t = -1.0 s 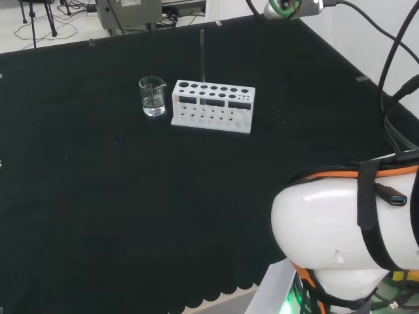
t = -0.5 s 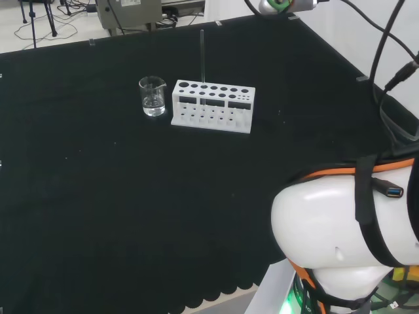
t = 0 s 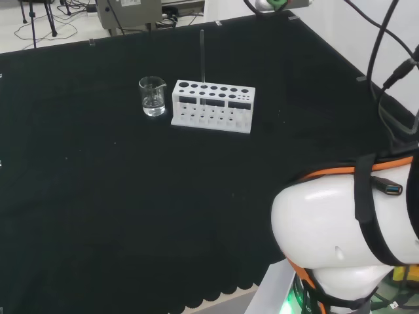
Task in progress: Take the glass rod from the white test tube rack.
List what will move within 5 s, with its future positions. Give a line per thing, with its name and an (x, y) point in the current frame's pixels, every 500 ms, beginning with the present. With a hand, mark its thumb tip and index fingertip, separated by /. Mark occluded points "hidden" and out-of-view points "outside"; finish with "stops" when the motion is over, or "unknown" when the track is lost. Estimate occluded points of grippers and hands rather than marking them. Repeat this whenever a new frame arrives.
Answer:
robot hand with white fingertips: outside outside outside outside outside outside (203, 6)/(194, 11) (203, 14)/(195, 19) (204, 21)/(196, 26) (205, 27)/(196, 32) (206, 33)/(197, 37)

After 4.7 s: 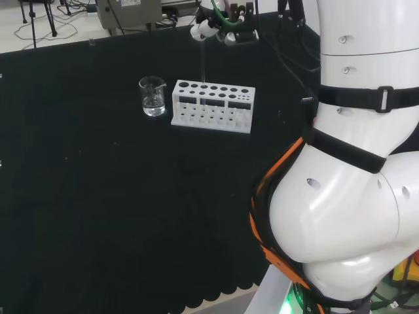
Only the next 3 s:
clear glass rod: (203, 71) (204, 72) (202, 68) (196, 57) (189, 47) (187, 38) (191, 34)
robot hand with white fingertips: (205, 29)/(196, 34) (206, 35)/(198, 39) (205, 34)/(197, 37) (200, 25)/(192, 27) (196, 15)/(187, 17) (195, 7)/(186, 8) (197, 3)/(189, 3)

